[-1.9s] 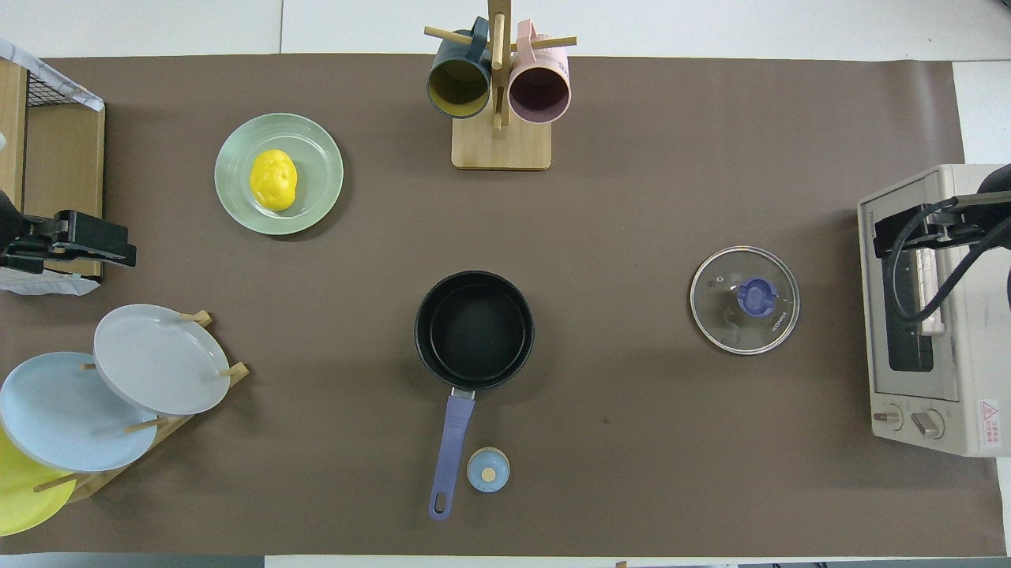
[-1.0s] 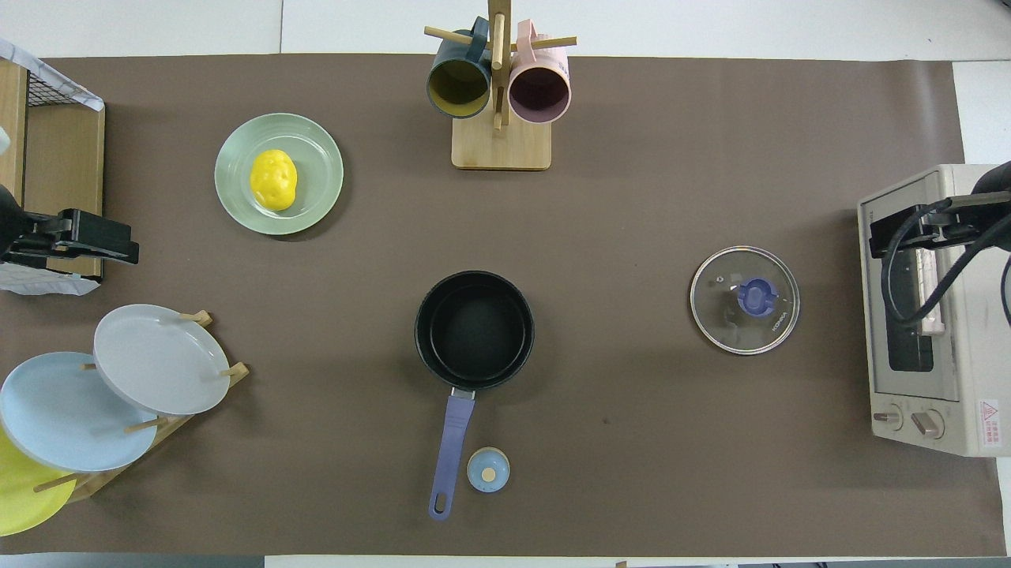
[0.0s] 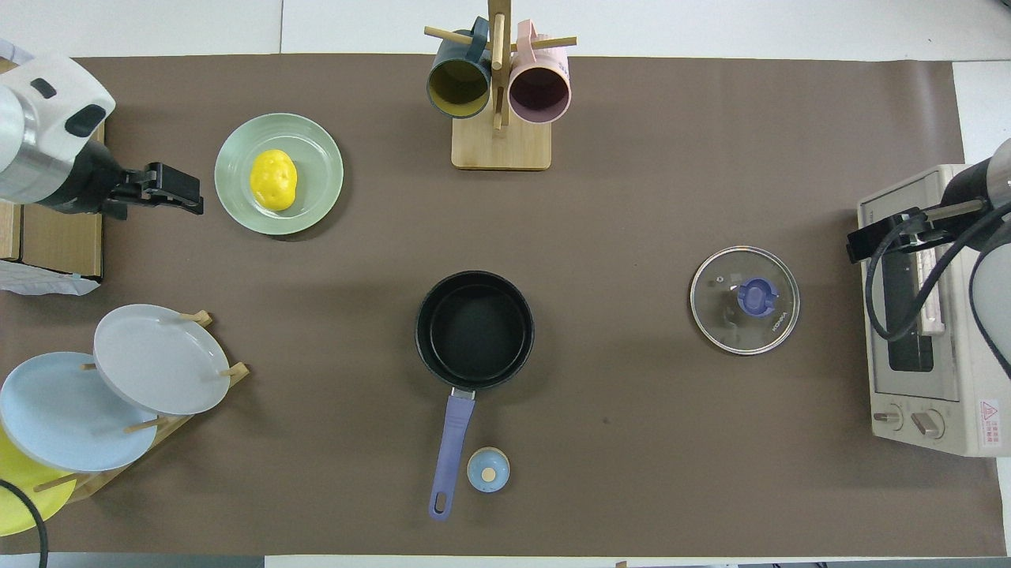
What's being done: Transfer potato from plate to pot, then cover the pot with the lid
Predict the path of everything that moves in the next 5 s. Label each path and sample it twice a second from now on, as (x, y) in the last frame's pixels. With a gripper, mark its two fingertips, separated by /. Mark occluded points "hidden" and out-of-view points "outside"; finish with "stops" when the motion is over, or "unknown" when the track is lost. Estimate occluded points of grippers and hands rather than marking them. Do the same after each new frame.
yellow potato: (273, 180) (273, 180) (273, 180) (273, 180) (273, 184) (273, 188) (371, 260) (466, 329) hidden hidden (469, 327)
glass lid with blue knob: (744, 300) (744, 300) (744, 300) (744, 300) (743, 302) (741, 304) (746, 289) (741, 278) stops
robot's left gripper: (230, 175)/(166, 180) (276, 164)/(219, 166) (286, 164)/(229, 164) (288, 171)/(235, 171) (281, 169)/(244, 170) (293, 170)/(247, 179) (465, 291)/(422, 297) (479, 312)/(440, 315) (492, 323)/(454, 324) (491, 324)/(453, 324) (484, 310)/(425, 309)
robot's right gripper: (897, 233)/(822, 251) (800, 254)/(744, 279) (778, 278)/(728, 302) (772, 283)/(726, 304) (770, 286)/(733, 302) (768, 291)/(733, 305) (774, 258)/(734, 275) stops

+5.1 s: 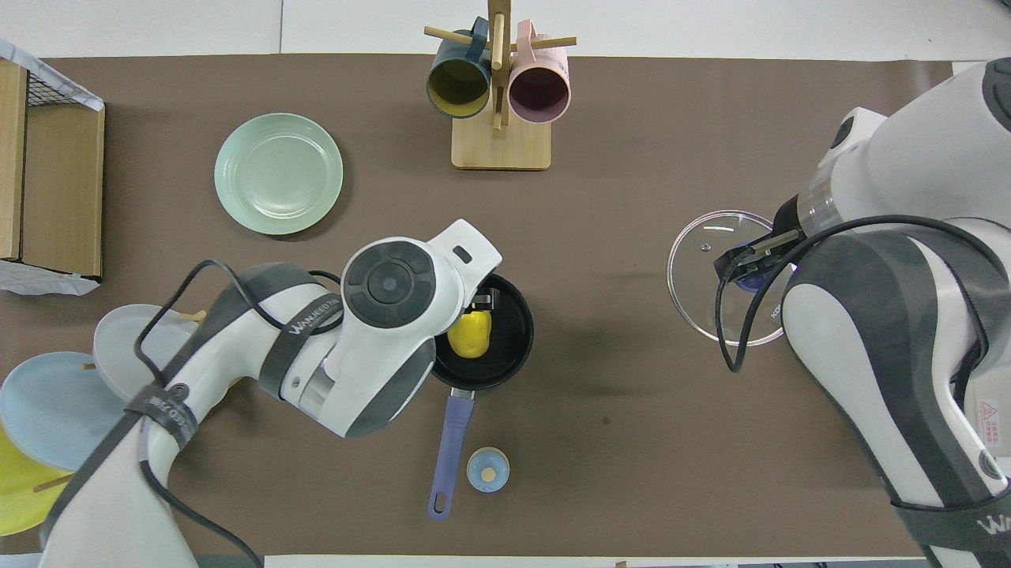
glass lid with blue knob: (735, 278) (646, 290) (504, 313) (468, 330) stops
robot's left gripper: (473, 298)/(411, 299) (329, 231)/(252, 246) (131, 234)/(49, 238) (127, 255)/(42, 253) (128, 250)/(37, 245) (132, 241)/(42, 236) (124, 238)/(34, 238) (126, 252)/(36, 253) stops
robot's right gripper: (772, 258)/(727, 274) (668, 277)/(619, 289) (522, 303)/(473, 309) (486, 324)/(441, 329) (488, 324)/(444, 330) (487, 322)/(443, 329) (491, 321)/(449, 329) (509, 312)/(448, 321) (568, 271)/(497, 279) (803, 207)/(720, 224) (889, 242)/(803, 254)

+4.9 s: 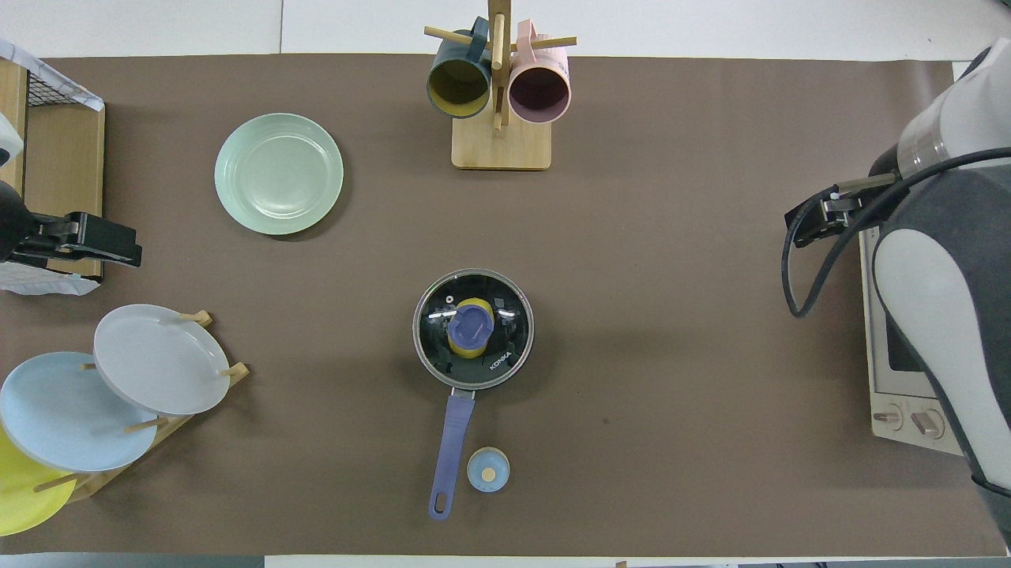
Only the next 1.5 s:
robot's right gripper: (886, 226)/(800, 239) (934, 247)/(845, 254) (944, 248)/(855, 253) (967, 247)/(877, 249)

